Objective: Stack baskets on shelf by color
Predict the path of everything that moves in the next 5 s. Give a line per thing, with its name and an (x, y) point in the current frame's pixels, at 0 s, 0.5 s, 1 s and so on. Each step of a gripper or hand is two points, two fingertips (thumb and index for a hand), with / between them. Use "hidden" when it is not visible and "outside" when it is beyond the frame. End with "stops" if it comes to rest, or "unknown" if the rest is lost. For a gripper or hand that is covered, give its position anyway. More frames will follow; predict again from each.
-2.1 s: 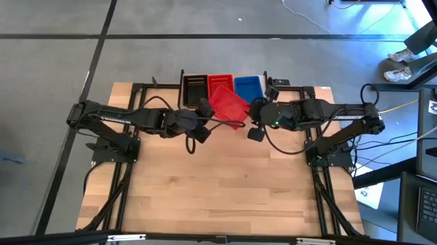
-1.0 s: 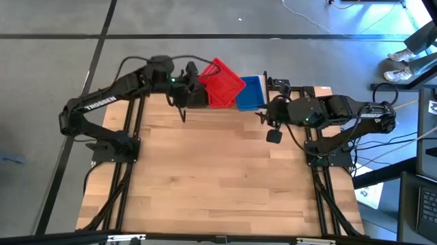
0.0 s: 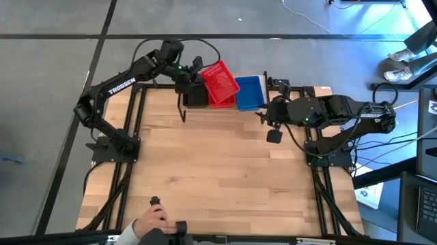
human hand: (153, 206)/(164, 208) (150, 208)/(163, 209) (152, 213)/(167, 211) (146, 218)/(161, 218) (151, 235)/(165, 238) outside outside outside outside outside outside
robot's left gripper: (206, 82)/(206, 82) (203, 81)/(203, 81) (206, 83)/(205, 84) (208, 74)/(206, 76) (208, 74)/(208, 77) (201, 80)/(201, 83) (199, 93)/(199, 96) stops
robot's right gripper: (255, 113)/(257, 107) (255, 113)/(257, 107) (255, 110)/(257, 104) (255, 110)/(257, 104) (255, 92)/(257, 88) (235, 91)/(235, 91) (226, 88)/(226, 88) (231, 77)/(231, 76) (232, 68)/(236, 67) (232, 77)/(235, 76) (230, 82)/(234, 81)

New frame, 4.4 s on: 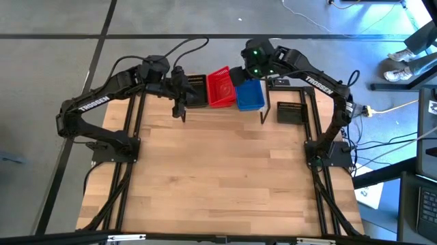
red plastic basket: (221, 85) (221, 85) (221, 85) (221, 87) (220, 89) (221, 92) (222, 94) (221, 94) (221, 93) (220, 92) (219, 90)
robot's left gripper: (198, 94)/(199, 96) (198, 94)/(199, 96) (198, 94)/(199, 97) (198, 94)/(199, 97) (198, 94)/(199, 97) (198, 94)/(199, 97) (198, 93)/(198, 96) (189, 97)/(189, 100) stops
robot's right gripper: (232, 76)/(236, 75) (230, 82)/(234, 81) (229, 84)/(232, 83) (230, 83)/(230, 83) (230, 83)/(230, 83) (228, 84)/(231, 83) (226, 83)/(229, 81) (235, 110)/(235, 110) (227, 119)/(227, 119) (220, 113)/(220, 113) (216, 108)/(216, 108)

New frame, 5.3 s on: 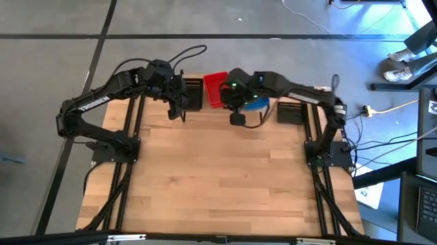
robot's right gripper: (224, 108)/(224, 108) (274, 99)/(274, 99) (296, 119)/(296, 119) (284, 121)/(288, 119) (283, 122)/(285, 118) (283, 123)/(285, 119) (281, 122)/(283, 118) (280, 121)/(282, 117) (278, 122)/(280, 119) (280, 116)/(280, 116) (286, 119)/(286, 119)

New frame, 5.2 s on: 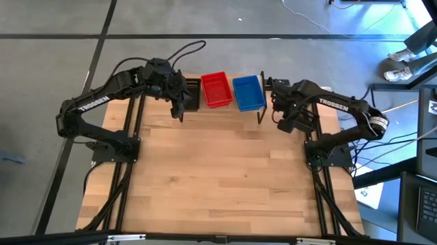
black plastic basket: (301, 119) (293, 127) (268, 139) (229, 142) (218, 149) (218, 151) (218, 153) stops
robot's left gripper: (192, 96)/(192, 98) (192, 96)/(192, 98) (192, 97)/(193, 99) (193, 100)/(194, 103) (193, 101)/(194, 103) (192, 103)/(192, 105) (192, 117)/(193, 119) (192, 133)/(193, 134) (200, 152)/(202, 153) (207, 151)/(209, 152) (207, 150)/(209, 151)
robot's right gripper: (288, 120)/(288, 120) (290, 137)/(290, 137) (270, 151)/(270, 151) (234, 157)/(234, 157) (227, 164)/(226, 164) (227, 162)/(223, 160) (228, 158)/(226, 153) (245, 155)/(243, 150) (269, 159)/(266, 153) (273, 163)/(270, 157) (274, 165)/(271, 159)

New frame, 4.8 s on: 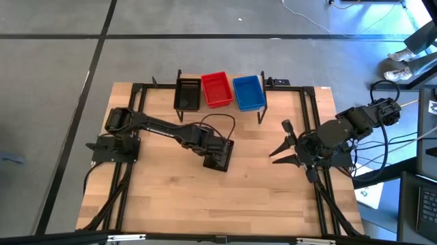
black plastic basket: (218, 154) (218, 156) (222, 159) (210, 138) (199, 114) (195, 99) (190, 85) (190, 87) (189, 91) stops
robot's left gripper: (207, 150)/(209, 151) (207, 153)/(209, 154) (209, 157)/(209, 157) (205, 142)/(205, 142) (177, 103)/(177, 103) (177, 89)/(177, 89) (179, 89)/(179, 89) (179, 89)/(179, 89) (177, 89)/(180, 89) (178, 84)/(180, 84) (190, 92)/(192, 93)
robot's right gripper: (273, 163)/(270, 157) (274, 165)/(271, 159) (274, 165)/(271, 159) (275, 165)/(272, 159) (269, 149)/(268, 143) (264, 143)/(264, 137) (262, 145)/(262, 139) (262, 145)/(262, 139) (262, 145)/(262, 139) (262, 145)/(262, 139) (262, 140)/(262, 134)

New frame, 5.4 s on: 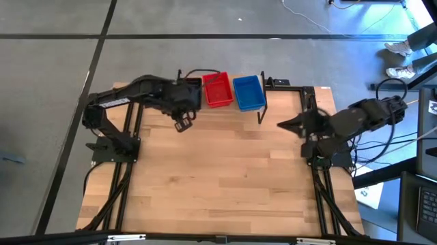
robot's left gripper: (182, 110)/(183, 111) (171, 115)/(171, 115) (166, 130)/(166, 130) (157, 136)/(157, 136) (158, 143)/(158, 143) (162, 148)/(162, 148) (163, 151)/(163, 151) (166, 153)/(166, 153) (170, 147)/(170, 147) stops
robot's right gripper: (276, 126)/(276, 126) (297, 121)/(297, 121) (299, 127)/(299, 127) (307, 131)/(307, 131) (305, 138)/(305, 138) (300, 144)/(300, 144) (291, 152)/(291, 152) (282, 154)/(282, 154) stops

